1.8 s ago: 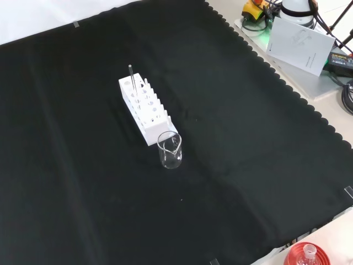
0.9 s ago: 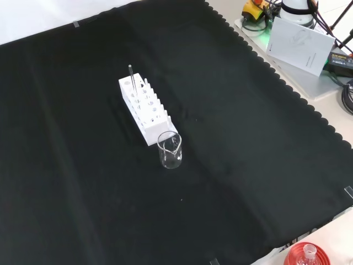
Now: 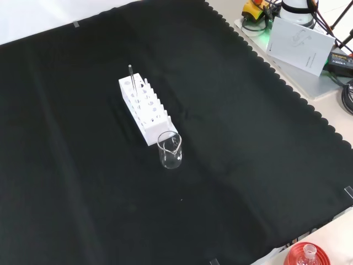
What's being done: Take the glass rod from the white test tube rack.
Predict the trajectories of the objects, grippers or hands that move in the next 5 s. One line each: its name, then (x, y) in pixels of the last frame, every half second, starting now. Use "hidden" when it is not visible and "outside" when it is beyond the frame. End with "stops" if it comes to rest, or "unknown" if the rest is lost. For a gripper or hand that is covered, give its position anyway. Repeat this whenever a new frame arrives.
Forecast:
robot's hand: outside outside outside outside outside outside outside (160, 8) (147, 23) (141, 39) (130, 48)

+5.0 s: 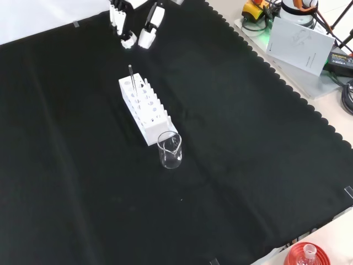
clear glass rod: (136, 92) (136, 92) (136, 92) (136, 92) (136, 92) (136, 92) (136, 92) (136, 92) (135, 91) (134, 86) (133, 80)
robot's hand: (130, 48) (121, 51) (120, 56) (120, 58) (125, 68) (127, 73) (127, 74) (126, 77) (125, 77) (122, 63) (122, 58)

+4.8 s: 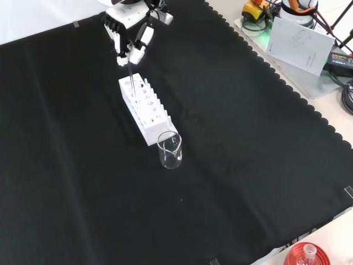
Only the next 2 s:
clear glass rod: (132, 83) (134, 76) (136, 69) (139, 64) (142, 56)
robot's hand: (122, 62) (124, 53) (129, 43) (133, 37) (140, 25)

